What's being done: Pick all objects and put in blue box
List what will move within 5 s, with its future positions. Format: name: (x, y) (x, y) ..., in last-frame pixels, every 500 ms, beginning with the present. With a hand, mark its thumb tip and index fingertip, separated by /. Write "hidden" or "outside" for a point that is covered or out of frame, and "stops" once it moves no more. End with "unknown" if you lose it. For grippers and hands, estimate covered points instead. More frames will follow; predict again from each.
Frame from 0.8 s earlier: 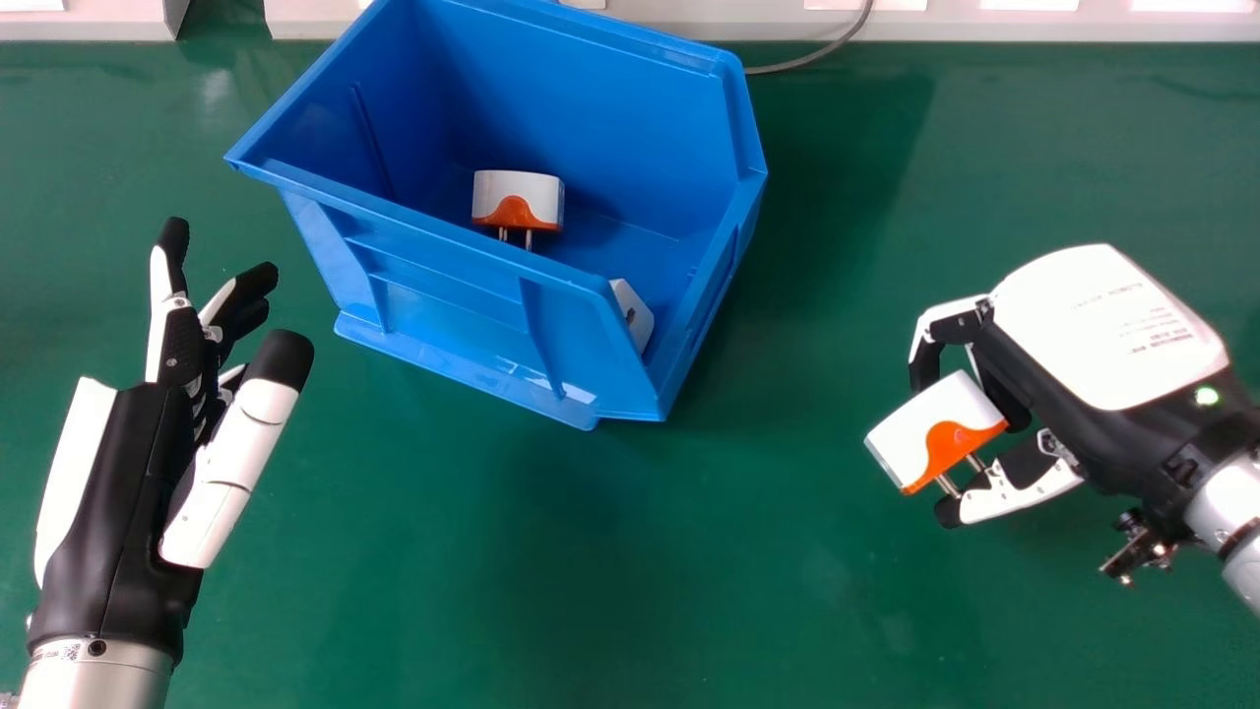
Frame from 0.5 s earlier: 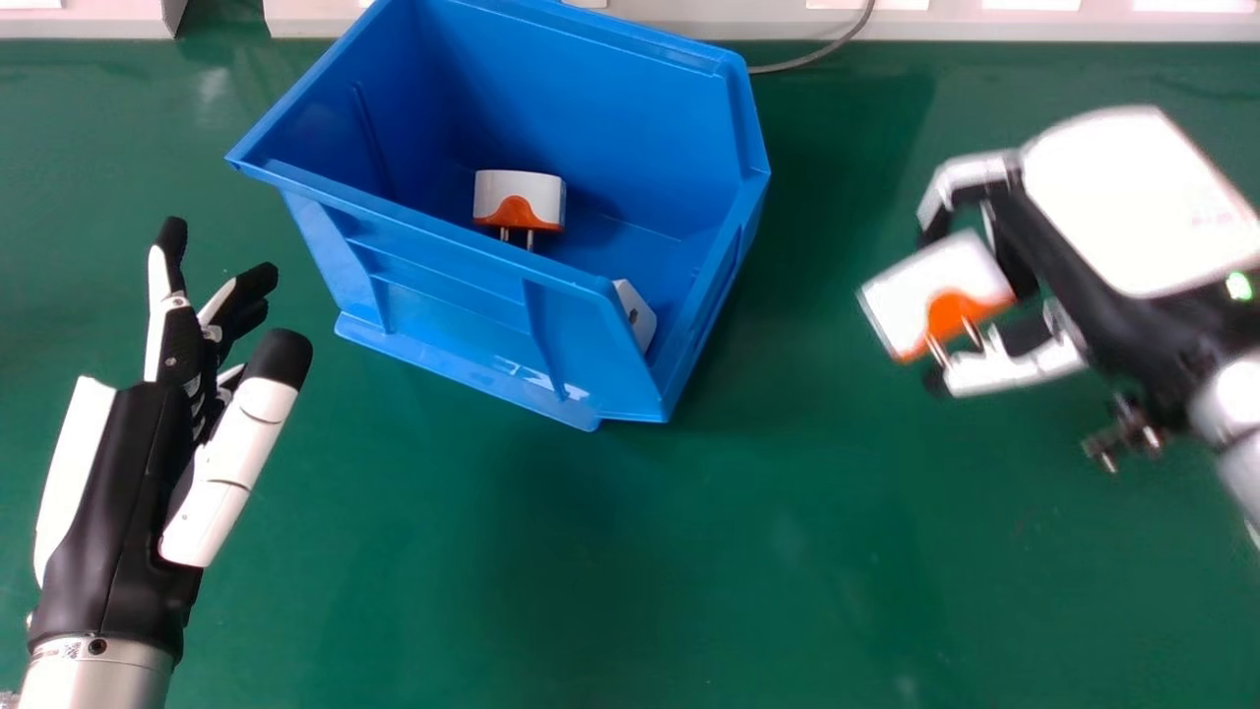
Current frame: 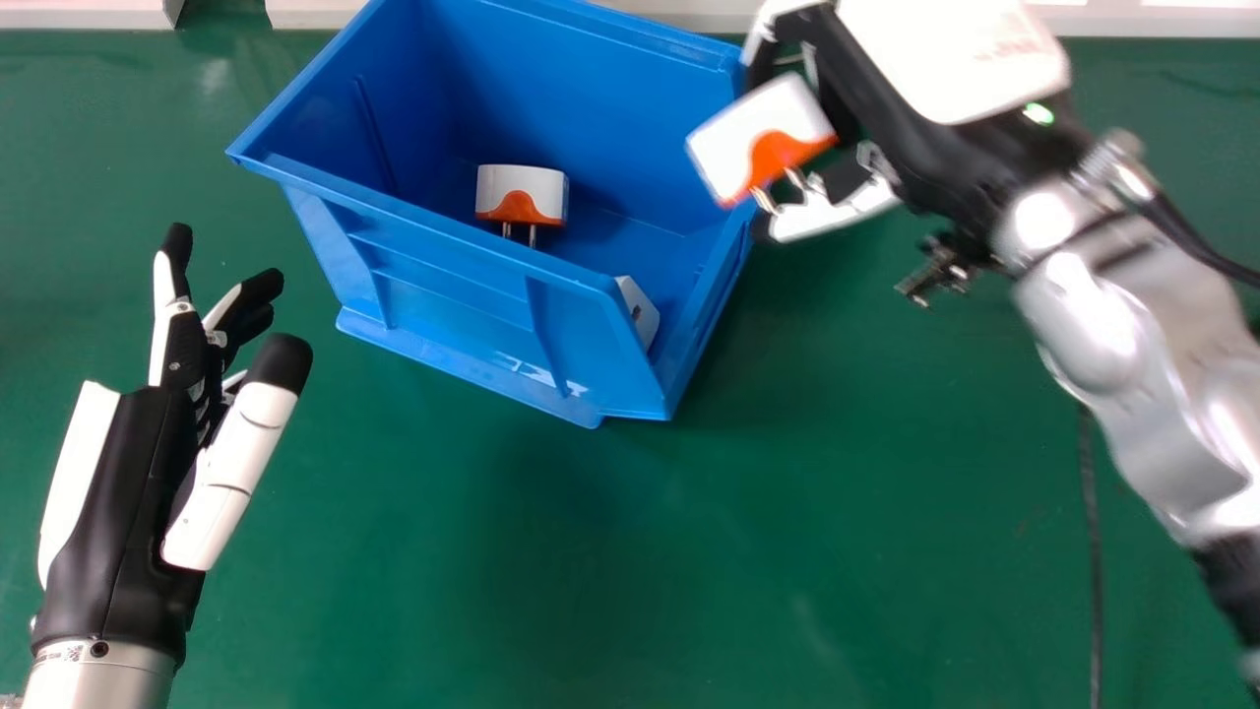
white and orange plug adapter: (762, 142) (650, 130) (587, 152) (571, 246) (563, 248) (557, 251) stops
white and orange plug adapter: (518, 201) (518, 201) (518, 201) (518, 191) (495, 181) (476, 174) (476, 180) stops
left robot hand: (291, 345)/(181, 230) (297, 354)/(185, 238) (317, 364)/(195, 242) (321, 360)/(205, 246) (320, 351)/(206, 234) (319, 343)/(207, 225) (321, 343)/(209, 226) (321, 347)/(212, 231) (287, 377)/(179, 264) (232, 411)/(106, 294) (242, 398)/(93, 269)
right robot hand: (758, 228)/(756, 83) (664, 209)/(642, 73) (606, 228)/(583, 95) (575, 238)/(573, 53) (627, 245)/(637, 27) (694, 258)/(721, 25) (817, 299)/(883, 121) (925, 338)/(1010, 215) (953, 372)/(1008, 281) (949, 392)/(1009, 300) (931, 362)/(997, 267)

